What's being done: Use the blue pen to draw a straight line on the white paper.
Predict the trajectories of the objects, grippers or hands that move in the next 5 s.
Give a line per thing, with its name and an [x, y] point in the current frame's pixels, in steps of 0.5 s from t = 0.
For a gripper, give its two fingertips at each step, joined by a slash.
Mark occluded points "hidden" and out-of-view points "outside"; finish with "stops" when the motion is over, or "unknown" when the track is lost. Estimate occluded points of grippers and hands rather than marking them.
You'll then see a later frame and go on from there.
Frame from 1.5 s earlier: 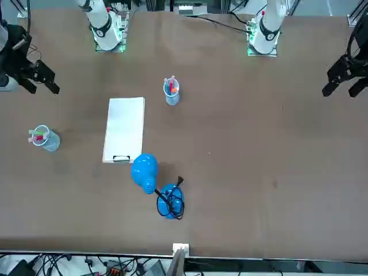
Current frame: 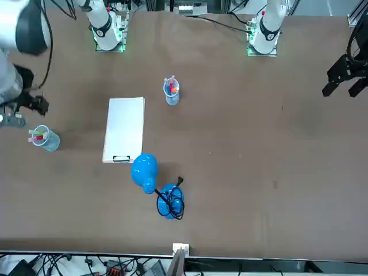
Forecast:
left gripper: [45, 114]/[23, 114] [49, 125]/[29, 127] [52, 137]/[34, 139] [53, 141]/[37, 143] [53, 140]/[37, 143] [53, 139]/[38, 142] stops

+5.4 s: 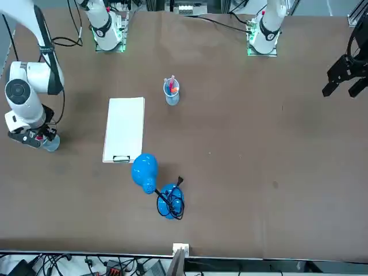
blue pen: [48, 140] [48, 140] [48, 140] [47, 141] [45, 141] [43, 141] [37, 141] [31, 141] [30, 128] [37, 114] [63, 102]
left gripper: [53, 139]/[40, 140] [52, 139]/[42, 140] [51, 140]/[43, 140] [50, 140]/[44, 140] [48, 140]/[43, 140] [46, 139]/[40, 140] [39, 138]/[34, 139] [33, 137]/[28, 139] [33, 126]/[27, 127] [39, 112]/[34, 113] [62, 98]/[58, 100]

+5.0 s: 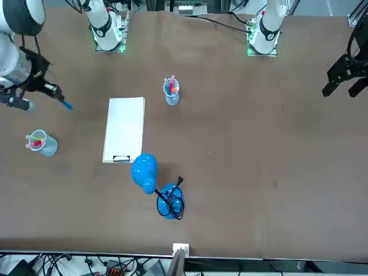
blue pen: [63, 102] [85, 101] [94, 104] [103, 107] [108, 109] [108, 109] [106, 111] [106, 116] [109, 118] [110, 118] [115, 118]
left gripper: [62, 98]/[58, 100] [85, 97]/[81, 99] [94, 101]/[89, 103] [103, 104]/[98, 106] [108, 106]/[103, 108] [108, 106]/[103, 108] [108, 108]/[103, 110] [108, 113]/[103, 114] [110, 115]/[106, 116] [112, 116]/[108, 117] [117, 115]/[113, 116]

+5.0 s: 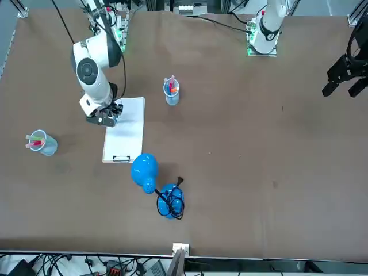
blue pen: [115, 118] [122, 118] [128, 118] [132, 118] [137, 116] [136, 115] [127, 108] [90, 112] [57, 117] [37, 125] [27, 136]
left gripper: [117, 115]/[113, 116] [124, 115]/[119, 116] [130, 116]/[125, 116] [134, 116]/[129, 116] [139, 114]/[135, 114] [139, 113]/[134, 113] [130, 106]/[125, 107] [92, 109]/[87, 111] [59, 113]/[53, 115] [37, 121]/[32, 124] [26, 132]/[21, 134]

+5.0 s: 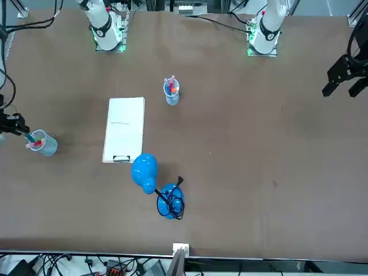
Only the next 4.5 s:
blue pen: [27, 136] [26, 135] [30, 138] [33, 140] [36, 141] [45, 143] stops
left gripper: [26, 132]/[21, 134] [25, 131]/[20, 133] [29, 134]/[24, 136] [32, 136]/[26, 139] [35, 137]/[28, 141] [37, 137]/[26, 143] [31, 138]/[14, 146] [28, 135]/[7, 143] [32, 114]/[9, 121] [36, 103]/[13, 107]

